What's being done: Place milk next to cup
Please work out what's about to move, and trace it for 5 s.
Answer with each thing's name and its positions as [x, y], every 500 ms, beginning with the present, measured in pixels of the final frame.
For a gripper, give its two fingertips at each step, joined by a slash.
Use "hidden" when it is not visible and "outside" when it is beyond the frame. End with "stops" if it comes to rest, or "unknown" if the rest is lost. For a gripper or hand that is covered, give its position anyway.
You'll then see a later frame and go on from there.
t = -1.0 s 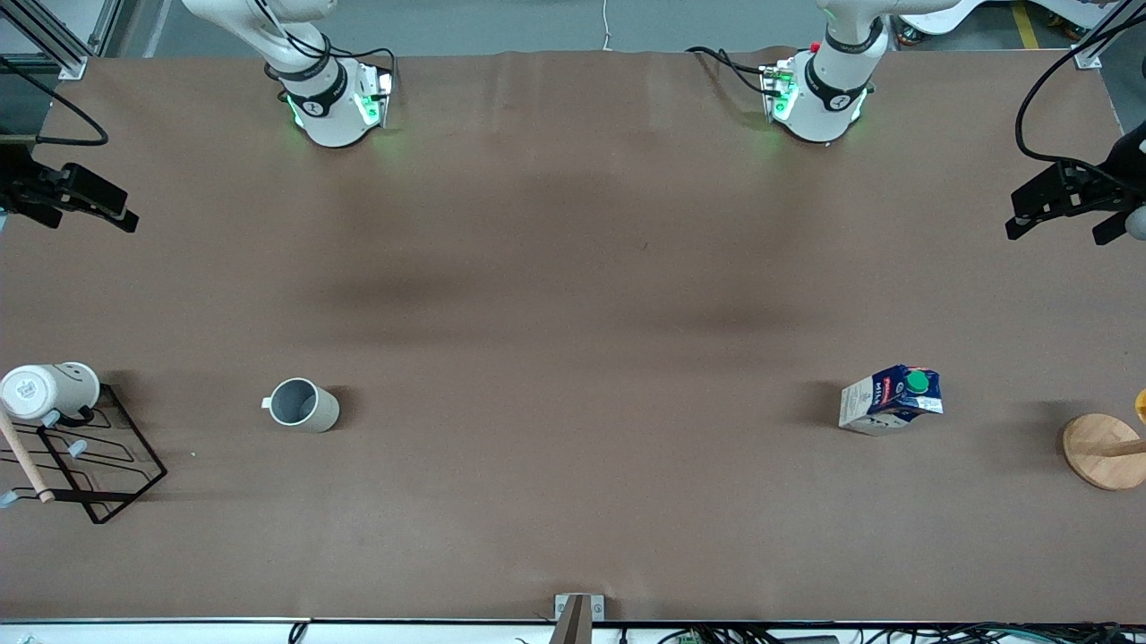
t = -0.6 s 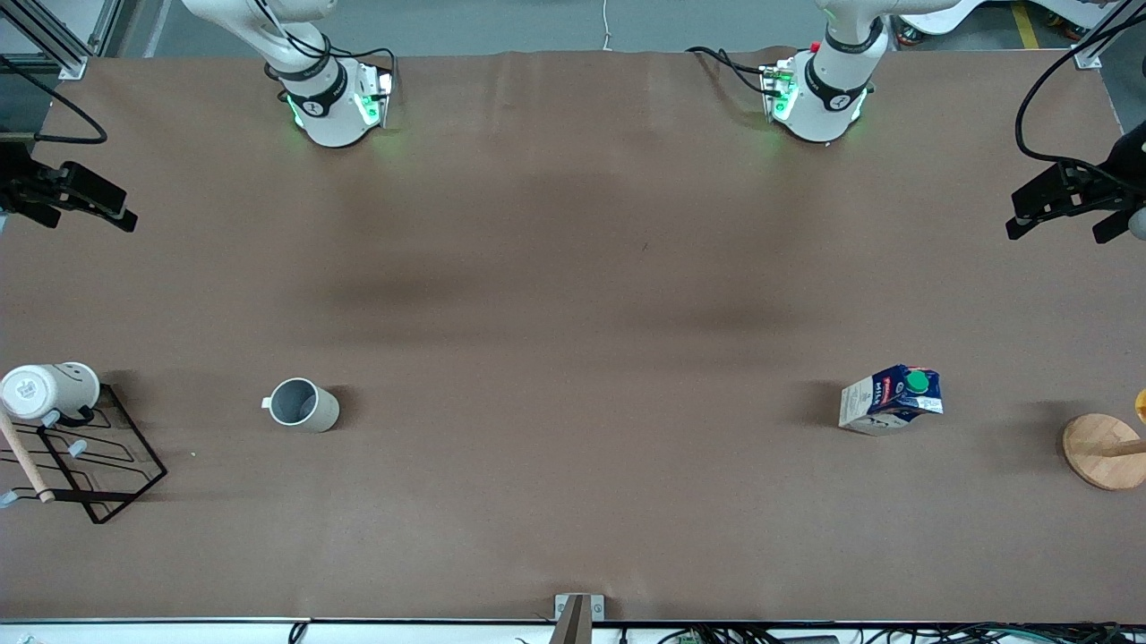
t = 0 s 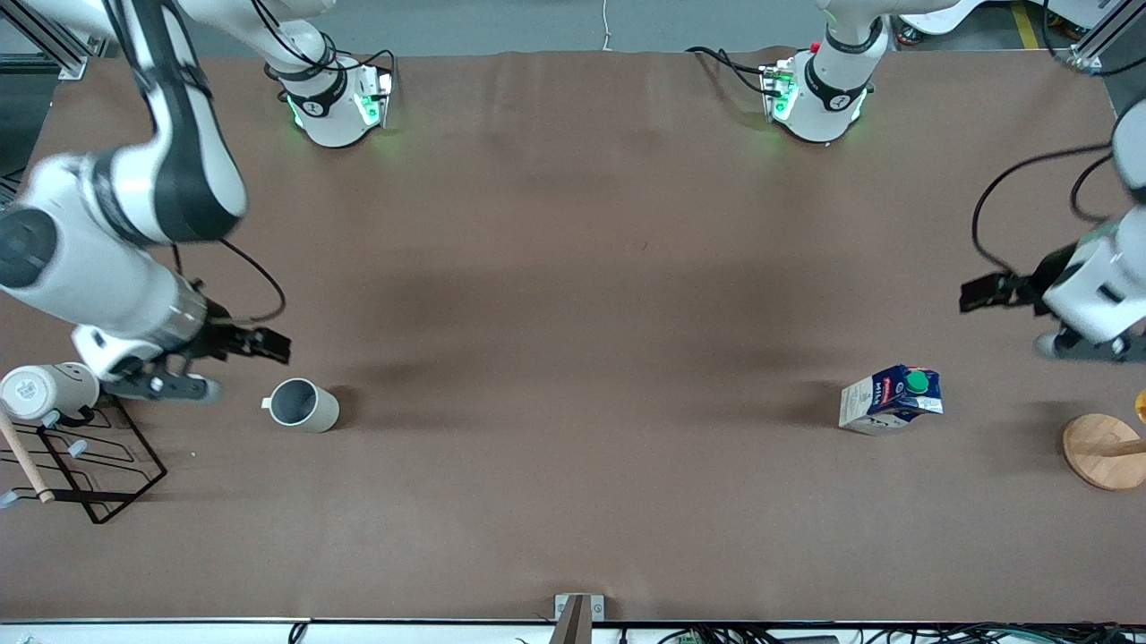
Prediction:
grey cup: [301, 404] [301, 404] [301, 404] [301, 404] [301, 406] [310, 409] [334, 403] [449, 362] [527, 348] [542, 360] [543, 364]
blue and white milk carton: [890, 399] [890, 399] [890, 399] [889, 400] [891, 403] [894, 401] [883, 392] [845, 374] [785, 354] [731, 334] [691, 319]
robot's left gripper: [962, 311]/[1030, 314] [917, 380]/[976, 382] [894, 396]/[949, 399] [885, 397]/[934, 399] [893, 399]/[922, 400] [902, 394]/[932, 396] [891, 386]/[922, 387] [852, 366]/[883, 366] [788, 346]/[819, 344] [732, 323]/[763, 321] [684, 301]/[716, 299]
robot's right gripper: [229, 356]/[286, 359] [276, 400]/[325, 405] [289, 408]/[338, 412] [297, 407]/[341, 412] [310, 411]/[330, 413] [314, 418]/[317, 418] [341, 408]/[343, 409] [470, 365]/[472, 366] [548, 347]/[550, 347] [557, 362]/[560, 363] [555, 366]/[563, 368]

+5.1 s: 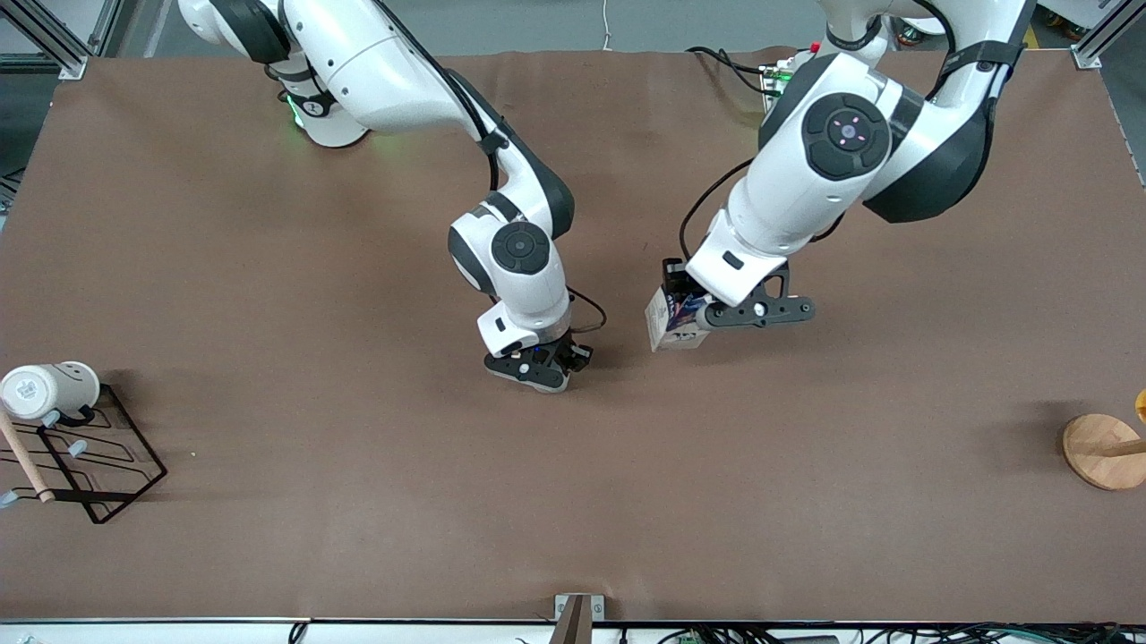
blue and white milk carton: [680, 315] [654, 304] [611, 297] [571, 290] [553, 286] [553, 293] [552, 301] stops
robot's left gripper: [676, 297]/[708, 295] [647, 283]/[679, 281] [610, 266]/[642, 265] [552, 269]/[583, 269] [533, 261]/[563, 263] [534, 273]/[563, 275] [533, 284]/[561, 286] [528, 288]/[563, 291] [510, 283]/[566, 285] [627, 349]/[688, 332] [784, 367]/[847, 342]
robot's right gripper: [549, 366]/[566, 371] [534, 365]/[582, 378] [474, 357]/[524, 380] [286, 331]/[342, 352] [101, 278]/[160, 283] [29, 227]/[99, 230] [21, 225]/[95, 226] [36, 229]/[111, 228] stops

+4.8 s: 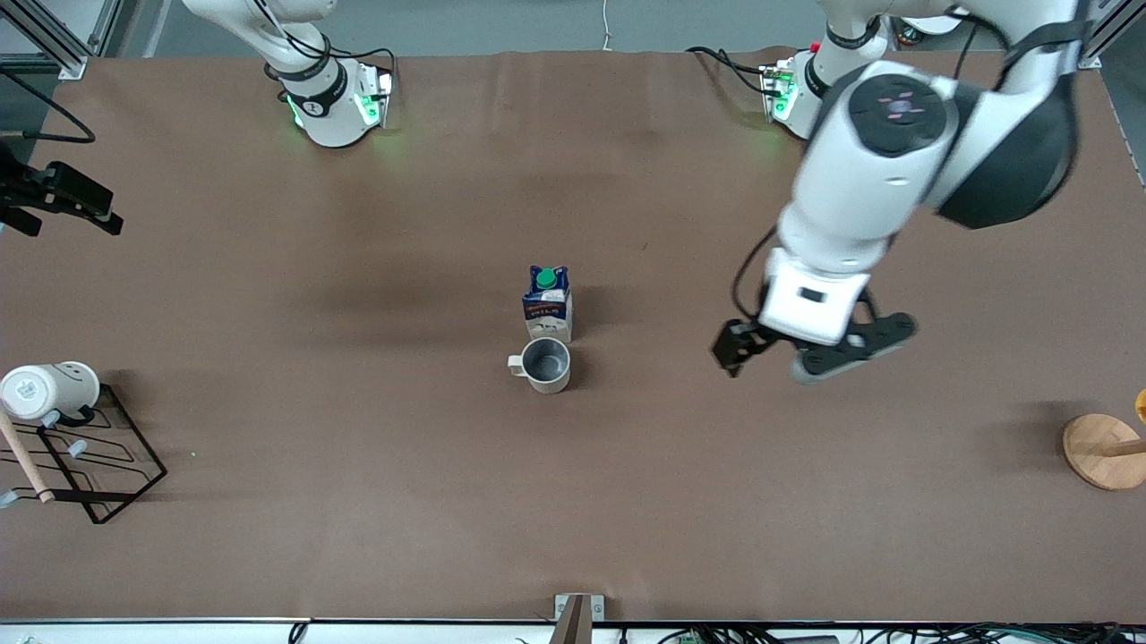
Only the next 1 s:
robot's left gripper: [730, 371]/[791, 347] [859, 347]/[927, 330] [1000, 251]/[1076, 245]

